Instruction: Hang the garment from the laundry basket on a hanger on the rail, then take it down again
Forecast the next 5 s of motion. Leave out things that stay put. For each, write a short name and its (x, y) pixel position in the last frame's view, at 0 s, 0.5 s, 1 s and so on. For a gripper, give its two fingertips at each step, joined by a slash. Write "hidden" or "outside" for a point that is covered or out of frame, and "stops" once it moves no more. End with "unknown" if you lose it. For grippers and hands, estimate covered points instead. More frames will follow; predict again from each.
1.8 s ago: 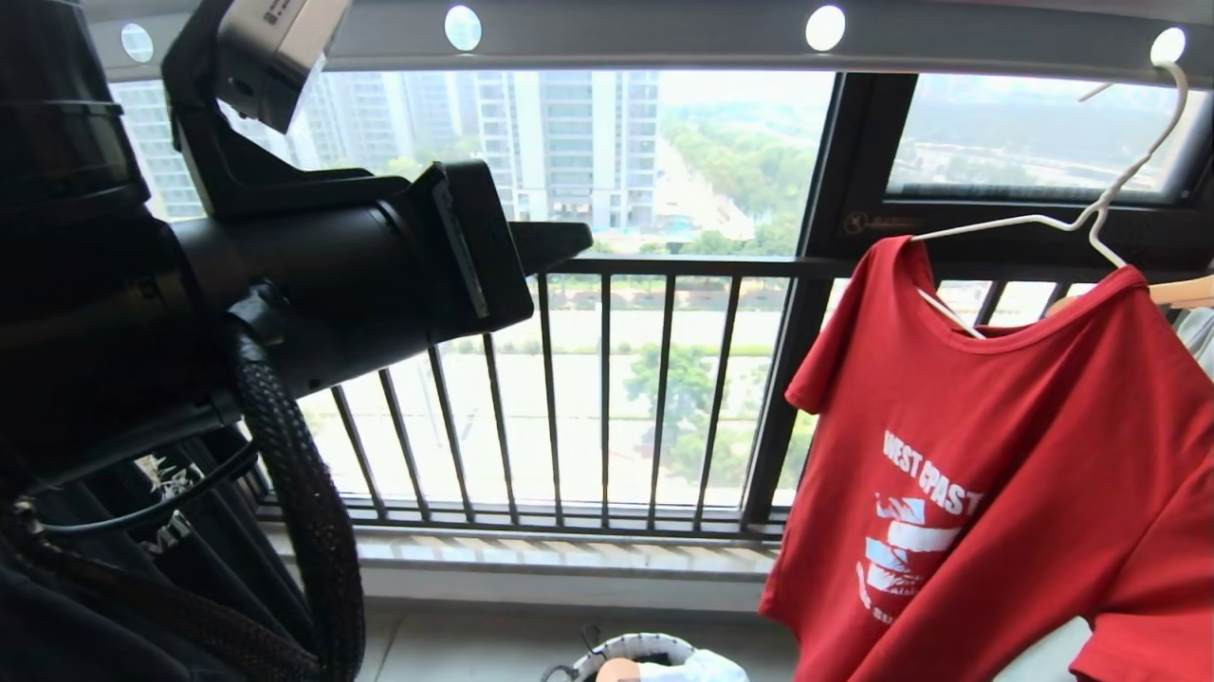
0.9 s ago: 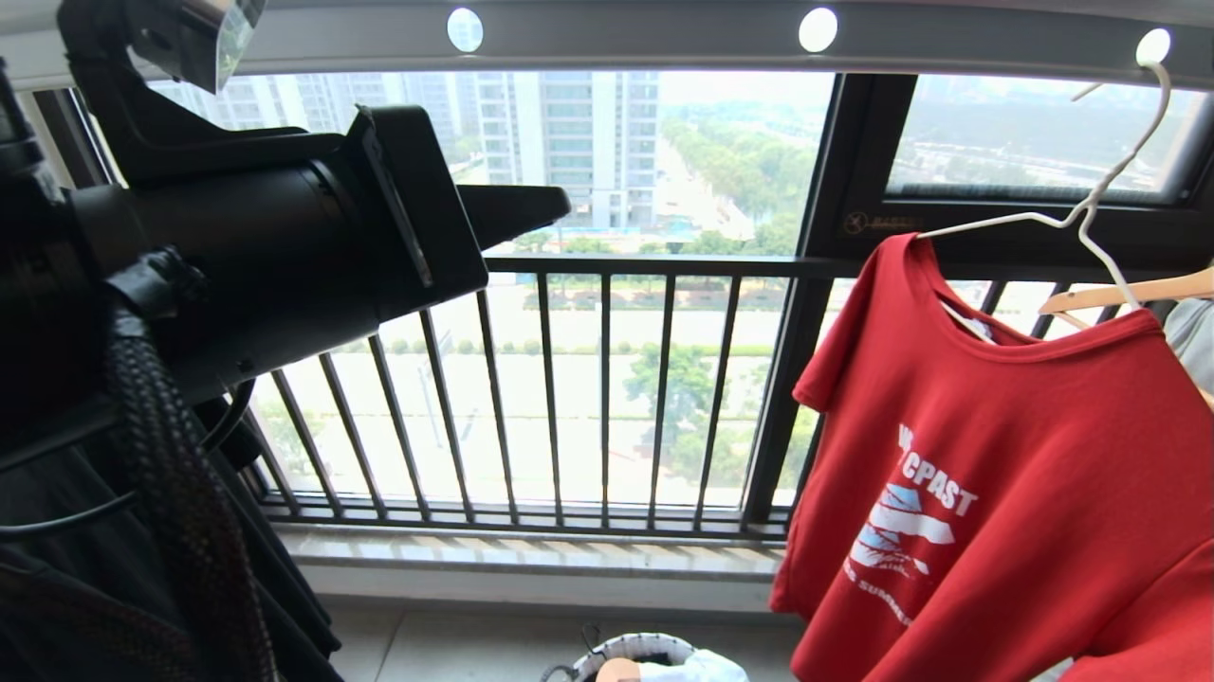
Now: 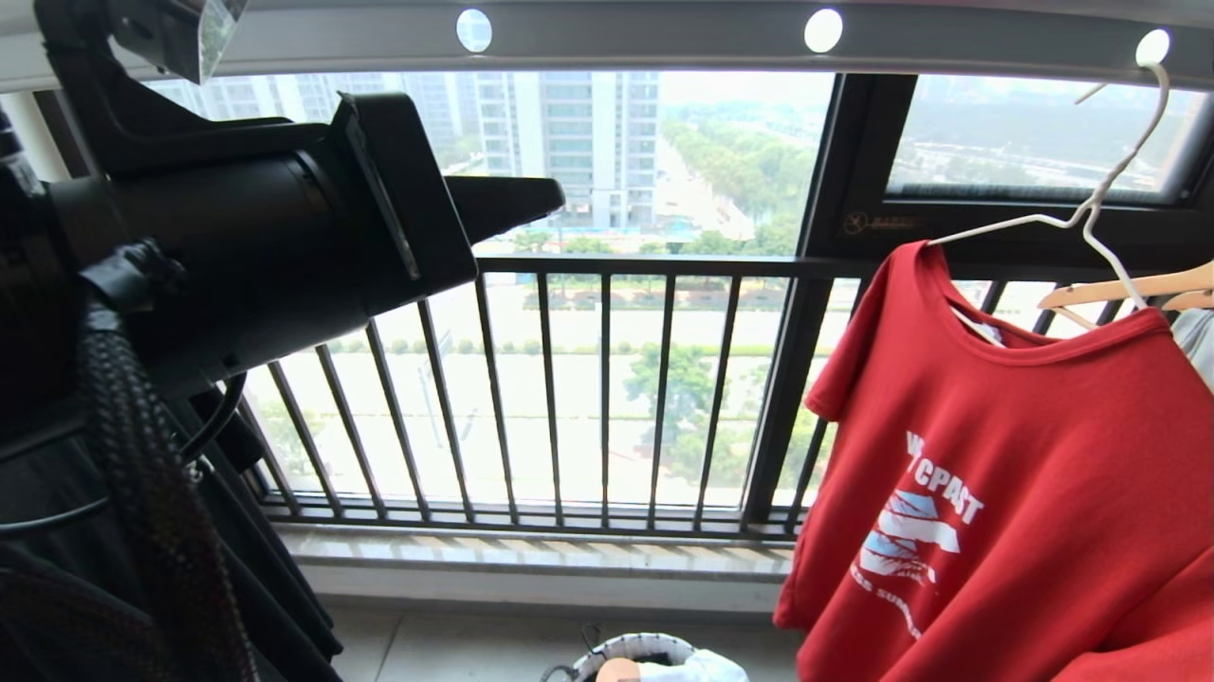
red printed T-shirt: (1019, 496) (1019, 496) (998, 487) (984, 482) (1002, 487) (1015, 493) (1015, 495) (1008, 492) (1000, 489) (993, 486) (1004, 490)
white wire hanger: (1081, 250) (1074, 250) (1045, 244) (1035, 241) (1049, 244) (1070, 249) (1075, 251) (1059, 251) (1050, 248) (1042, 245) (1053, 248)
robot's left gripper: (557, 188)/(561, 185) (552, 178)/(556, 176) (567, 202)/(571, 199) (591, 229)/(596, 228) (568, 287)/(572, 286) (406, 452)/(409, 452) (91, 522)/(94, 522) outside outside outside outside
robot's right gripper: outside outside outside outside outside (740, 163)/outside outside outside outside outside outside

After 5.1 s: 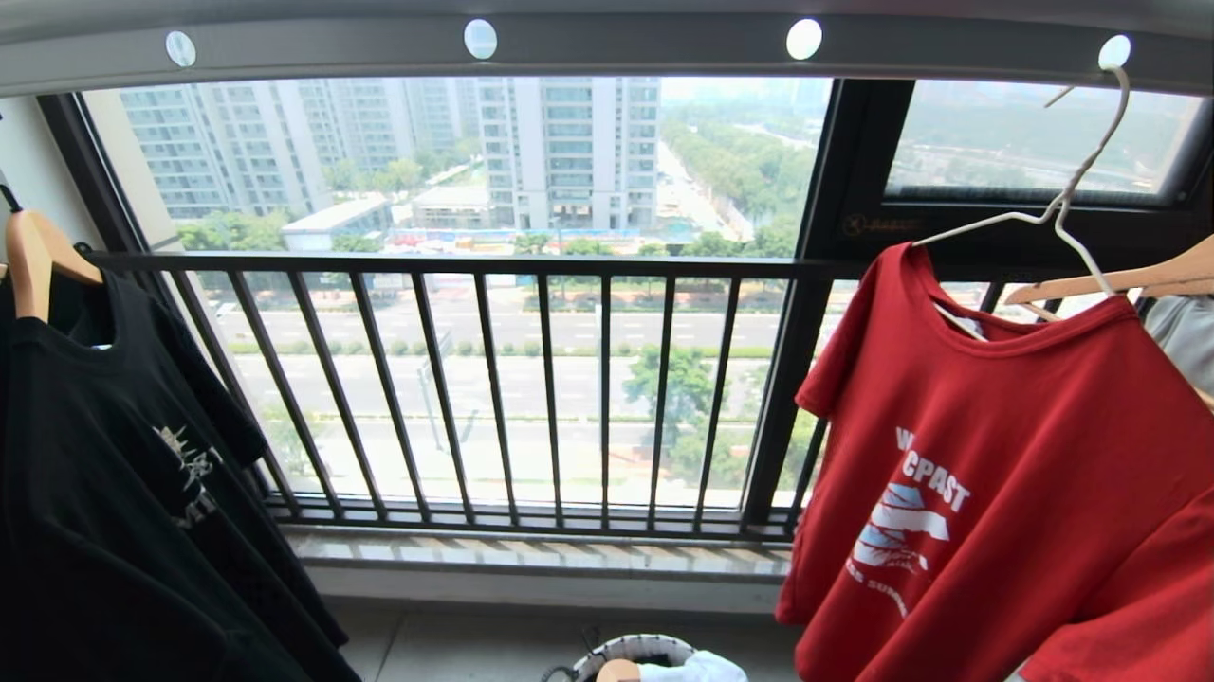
white wire hanger: (1058, 250) (1073, 252) (1061, 250) (1047, 247) (1034, 244) (1046, 244) (1066, 250) (1073, 254) (1058, 250) (1041, 247) (1045, 245)
robot's right gripper: outside outside outside outside outside outside outside outside outside outside (1161, 163)/(1187, 162)

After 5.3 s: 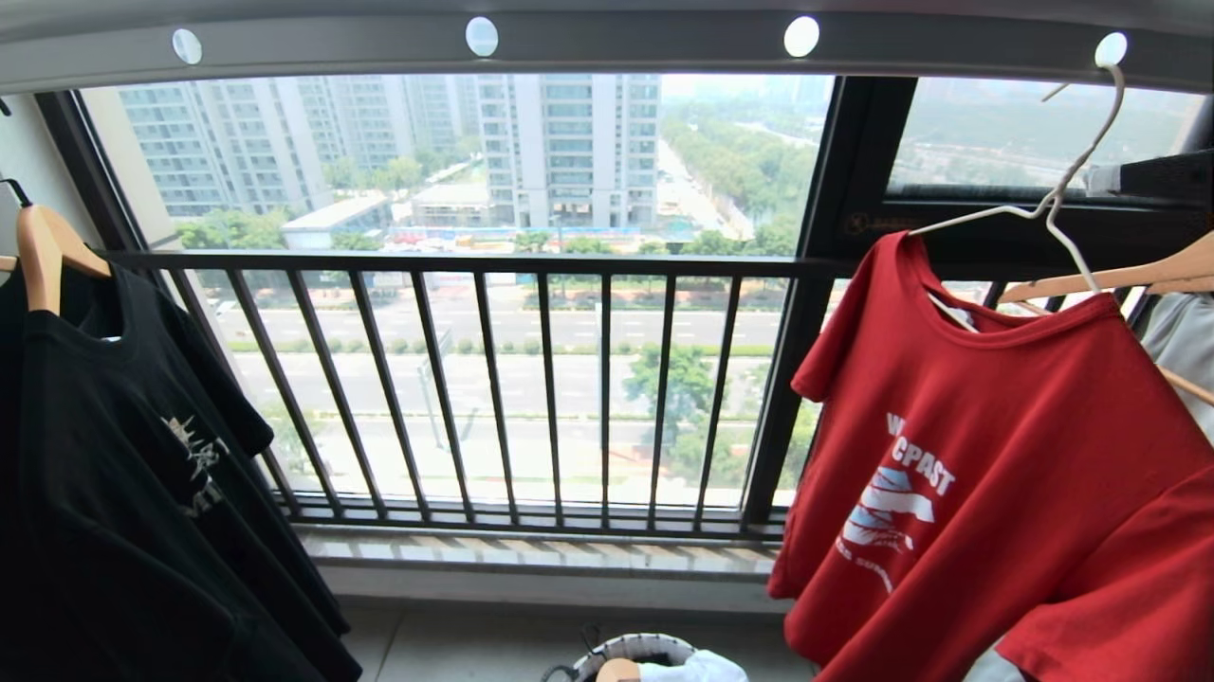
red printed T-shirt: (998, 487) (1012, 492) (1010, 492) (1006, 491) (998, 487) (987, 464) (1000, 466) (1002, 462) (1005, 459) (1010, 455) (1007, 476)
white wire hanger: (1049, 244) (1067, 250) (1064, 249) (1059, 248) (1051, 244) (1063, 220) (1068, 218) (1081, 206) (1095, 195) (1111, 178) (1112, 200)
robot's right gripper: (1092, 181)/(1156, 176) (1020, 209)/(1109, 197) (985, 225)/(1080, 211) (973, 241)/(1071, 227) (1000, 240)/(1042, 234) (1026, 216)/(1031, 215) (1033, 216)/(1038, 215) (1050, 210)/(1056, 209) (1072, 195)/(1077, 194) (1088, 173)/(1094, 172) (1114, 190)/(1120, 189)

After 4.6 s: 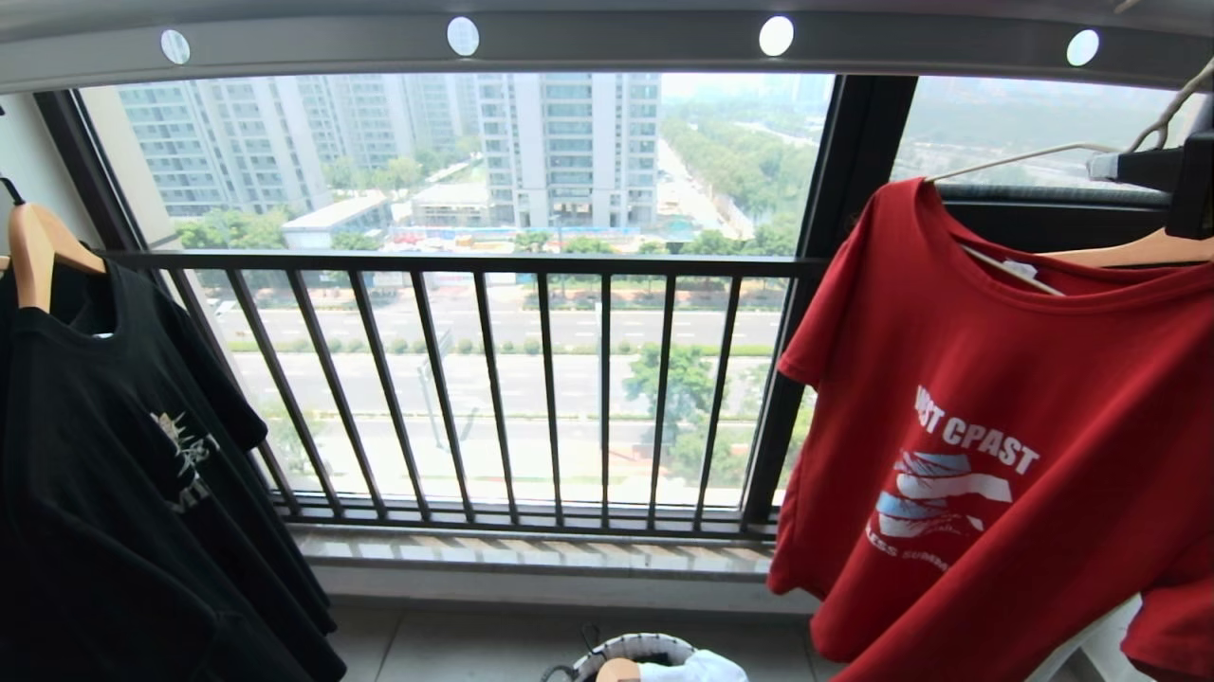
red printed T-shirt: (1011, 455) (1006, 481) (963, 549) (916, 583) (868, 590) (819, 596) (786, 588) (769, 584) (766, 580) stops
white wire hanger: (1115, 174) (1112, 206) (1045, 330) (964, 395) (881, 416) (806, 436) (786, 424) (765, 422) (761, 418) stops
robot's right gripper: (1096, 168)/(1102, 167) (1117, 202)/(1122, 201) (1058, 349)/(1062, 347) (962, 414)/(964, 411) (845, 395)/(847, 392) (783, 437)/(784, 434) (768, 423)/(770, 420) (747, 418)/(749, 414) (739, 426)/(741, 423) (743, 413)/(746, 410) (746, 401)/(748, 398)

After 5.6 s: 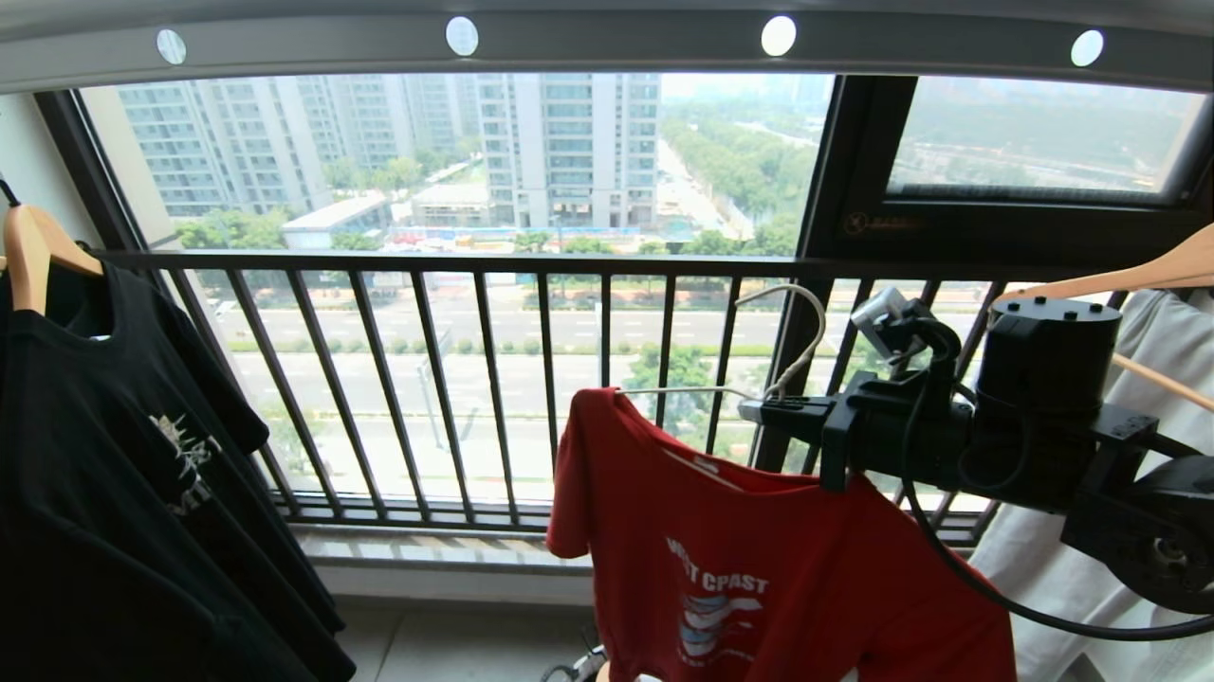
white wire hanger: (759, 409) (761, 399) (762, 393) (759, 397) (751, 405) (745, 410) (740, 412) stops
robot's left gripper: outside (157, 518)/(160, 519) (421, 439)/(424, 440) (546, 436)/(549, 437) (571, 446)/(574, 446) (581, 438)/(628, 439) (561, 421)/(632, 422) (552, 417)/(631, 418) (539, 408)/(620, 410) stops
robot's right gripper: (745, 406)/(747, 404) (751, 395)/(754, 393) (748, 390)/(751, 388) (746, 389)/(749, 387) (738, 401)/(741, 399) (725, 412)/(728, 410) stops

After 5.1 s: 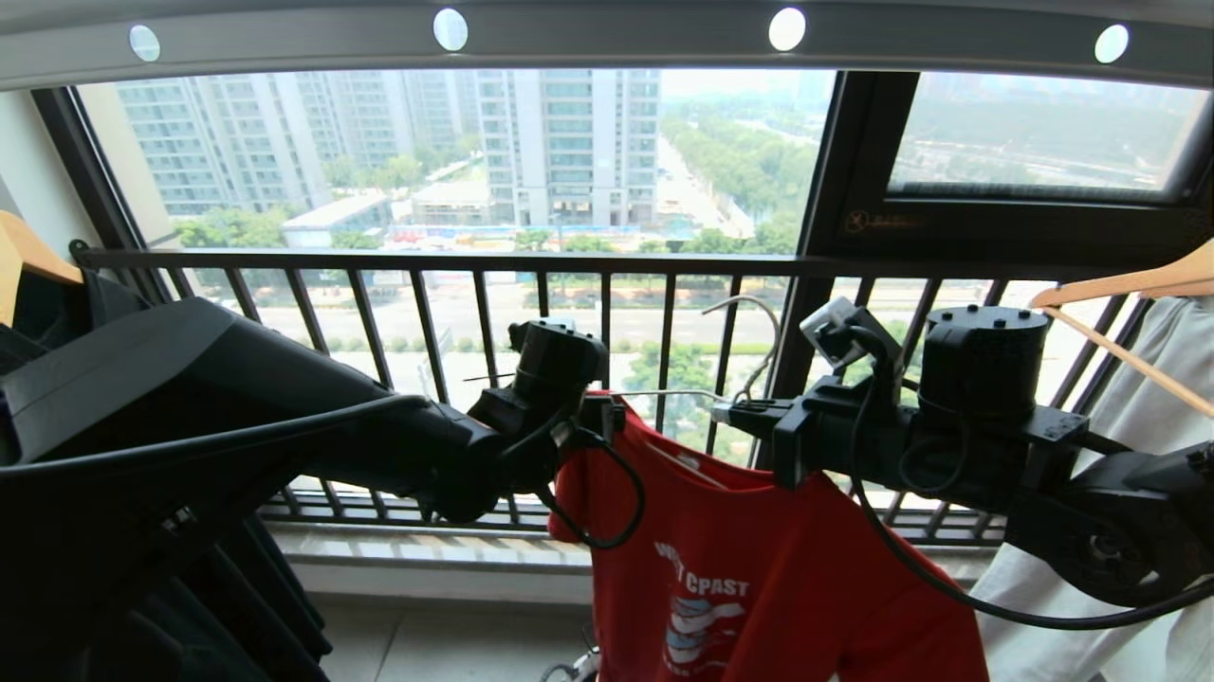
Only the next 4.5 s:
red printed T-shirt: (755, 572) (751, 572) (750, 570) (749, 561) (755, 555) (752, 553) (747, 549) (747, 548) (736, 542) (722, 535)
white wire hanger: (730, 413) (726, 415) (726, 411) (729, 397) (732, 392) (731, 391) (728, 388) stops
robot's left gripper: (543, 405)/(624, 405) (548, 406)/(630, 405) (549, 404)/(630, 403) (543, 399)/(624, 397) (539, 397)/(620, 395) (534, 390)/(616, 387) (529, 387)/(611, 385) (532, 388)/(602, 386) (561, 385)/(568, 385) (537, 361)/(540, 360)
robot's right gripper: (715, 409)/(718, 407) (708, 414)/(711, 412) (707, 412)/(710, 410) (722, 392)/(725, 390) (725, 389)/(728, 387) stops

